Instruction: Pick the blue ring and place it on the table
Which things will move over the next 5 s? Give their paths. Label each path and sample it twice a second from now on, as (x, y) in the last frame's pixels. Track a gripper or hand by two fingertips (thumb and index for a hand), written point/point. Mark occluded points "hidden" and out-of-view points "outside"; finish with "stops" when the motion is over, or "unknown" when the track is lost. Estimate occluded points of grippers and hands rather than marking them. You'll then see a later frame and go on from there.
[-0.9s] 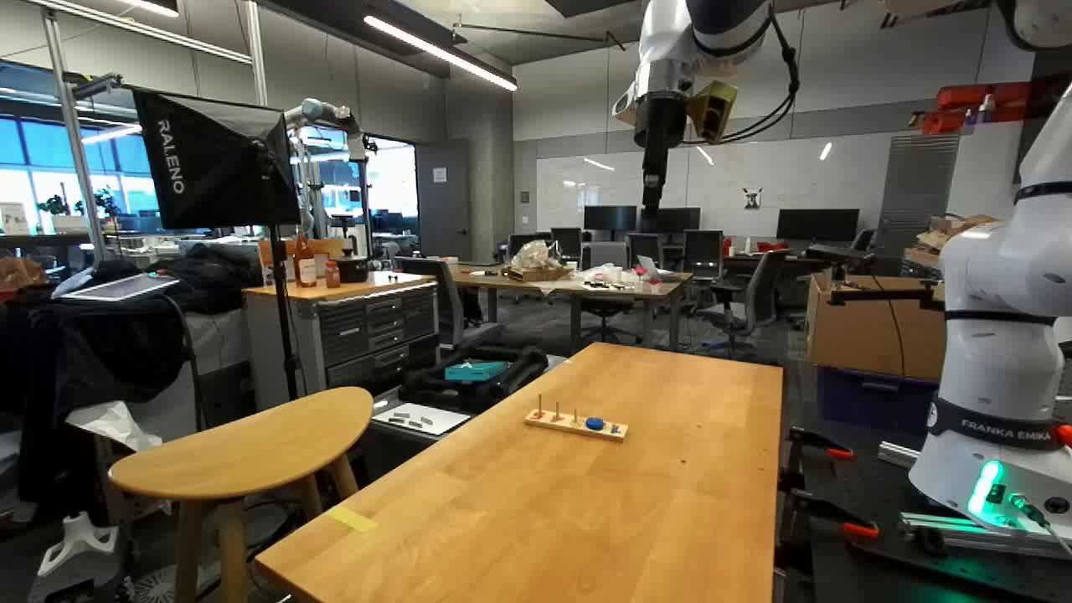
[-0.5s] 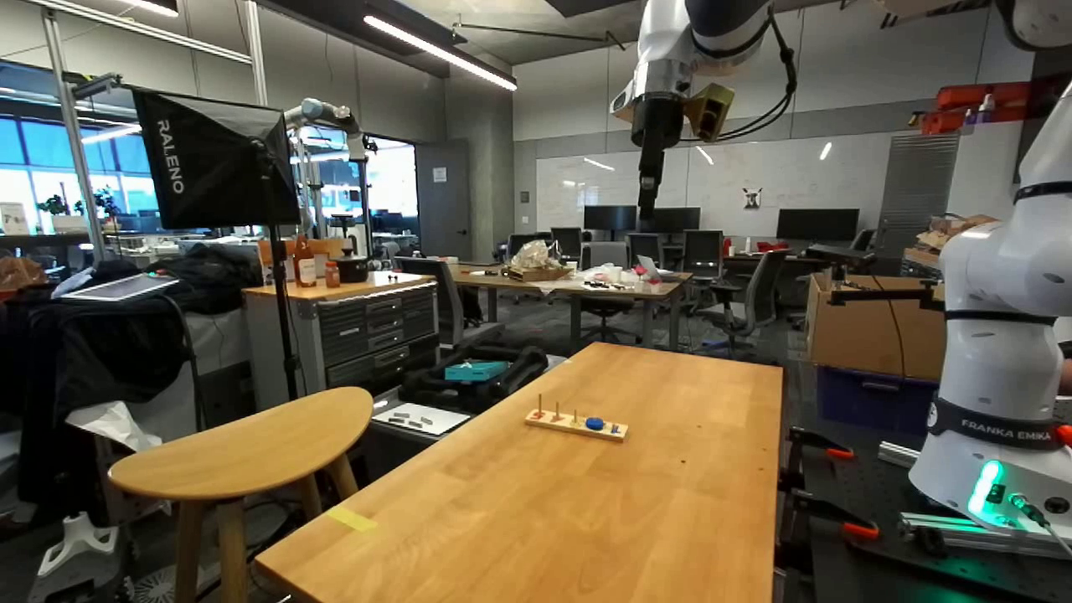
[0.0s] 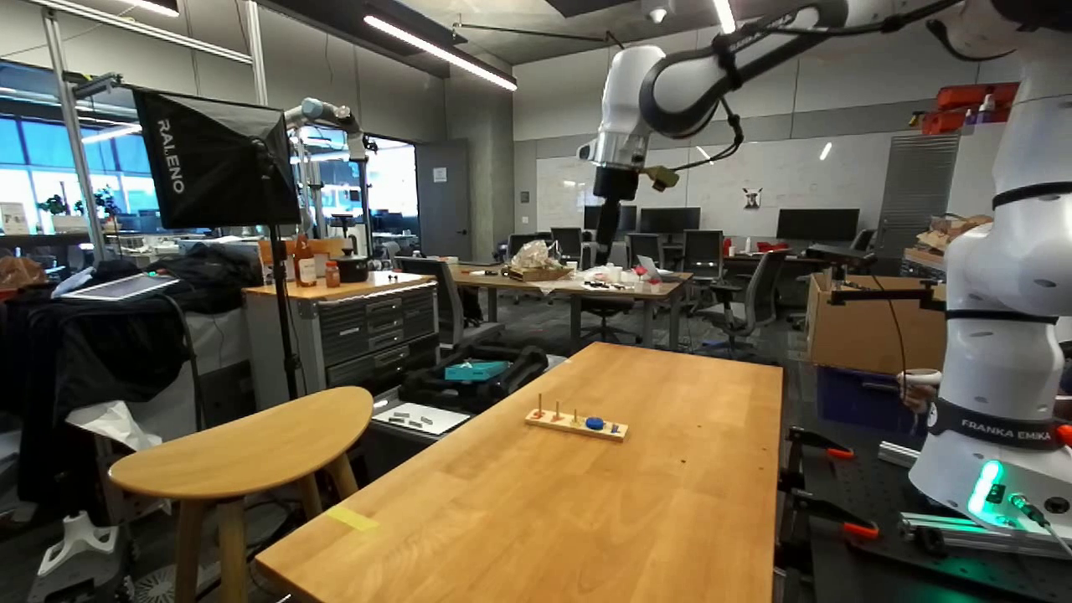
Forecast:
blue ring: (595, 424) (595, 424) (595, 424) (595, 424) (595, 424) (595, 424) (595, 424) (594, 423) (590, 420) (592, 404) (605, 382)
human hand: (908, 379)/(900, 389) outside (904, 292)/(893, 303) (892, 293)/(878, 305) (877, 293)/(864, 307) (873, 293)/(859, 308) (871, 294)/(857, 308) (871, 294)/(857, 308) (882, 286)/(869, 300) (898, 286)/(885, 299) (903, 307)/(890, 321)
gripper: (604, 256)/(601, 265) (602, 311)/(597, 325) (623, 346)/(618, 362) (633, 385)/(628, 401) (623, 406)/(617, 422) (607, 416)/(602, 434) (596, 412)/(591, 430) (593, 419)/(590, 429) (588, 418)/(585, 426) (585, 401)/(581, 409) (613, 374)/(607, 381)

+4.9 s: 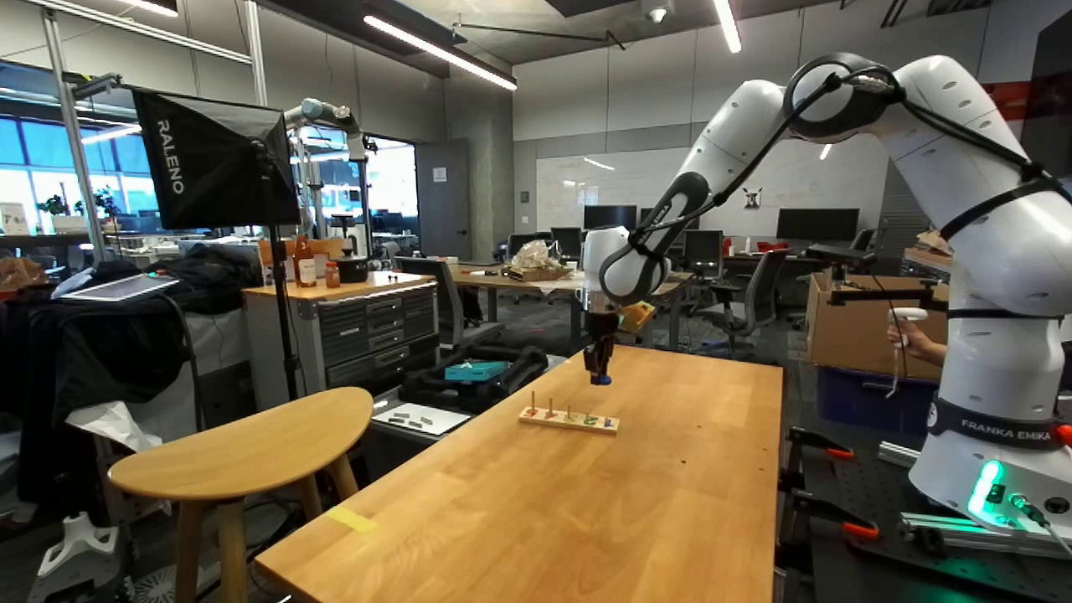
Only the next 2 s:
blue ring: (601, 380) (616, 388) (631, 396) stops
human hand: (900, 315)/(886, 330) (911, 283)/(901, 297) (923, 252)/(916, 264) (950, 245)/(940, 255) outside
gripper: (601, 376)/(596, 384) (636, 386)/(629, 393) (623, 383)/(614, 395) (597, 329)/(588, 342) (627, 313)/(619, 325)

